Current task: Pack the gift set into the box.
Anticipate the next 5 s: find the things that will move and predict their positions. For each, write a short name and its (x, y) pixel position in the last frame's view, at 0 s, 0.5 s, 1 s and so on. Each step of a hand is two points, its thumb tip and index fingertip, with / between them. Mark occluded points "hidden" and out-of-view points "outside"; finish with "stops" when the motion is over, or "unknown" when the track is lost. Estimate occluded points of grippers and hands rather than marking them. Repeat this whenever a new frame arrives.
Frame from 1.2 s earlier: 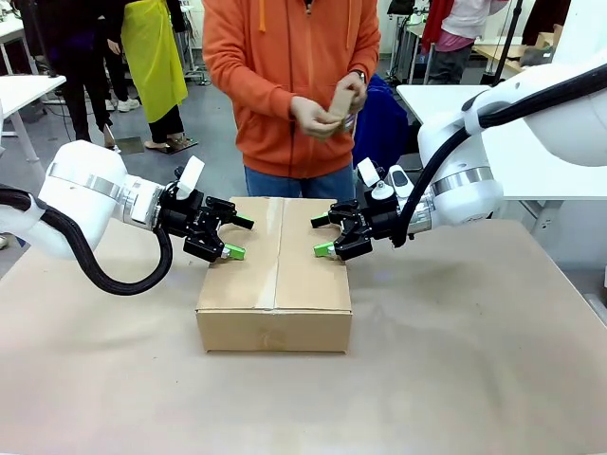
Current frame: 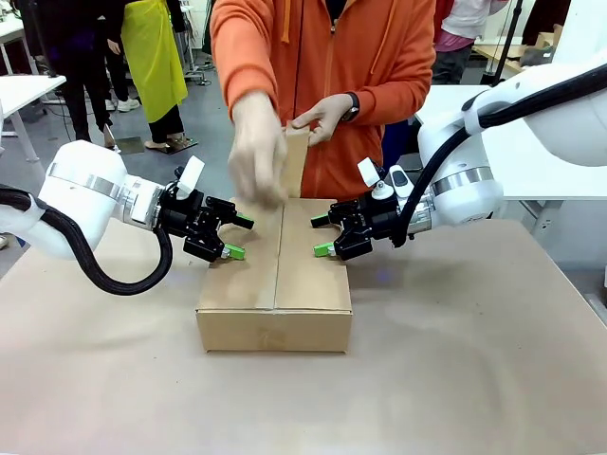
strip of brown packing tape: (289, 166) (284, 232) (282, 239) (281, 241) (281, 243) (280, 244) (280, 246) (279, 248) (279, 252) stops
hand on the left: (284, 195)/(275, 205) (282, 320)/(277, 331) (274, 337)/(266, 352) (299, 329)/(275, 348) (319, 312)/(284, 341) (317, 263)/(288, 317) (317, 225)/(292, 274) (320, 200)/(294, 248) (320, 195)/(294, 243) (320, 193)/(295, 230) (317, 192)/(304, 197)
hand on the right: (293, 124)/(306, 143) (289, 154)/(302, 172) (285, 158)/(298, 176) (285, 158)/(298, 176) (285, 159)/(298, 177) (283, 164)/(296, 180) (282, 165)/(294, 181) (284, 157)/(296, 175) (293, 171)/(302, 185) (295, 183)/(303, 198) (312, 187)/(326, 200)

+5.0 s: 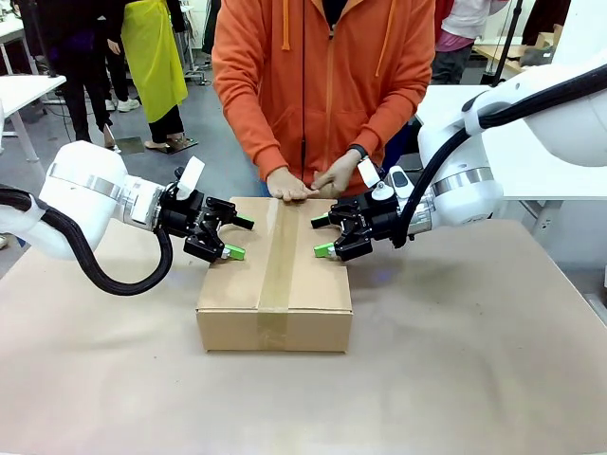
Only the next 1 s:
hand on the right: (312, 187)/(326, 200) (327, 190)/(338, 203) (343, 193)/(349, 206)

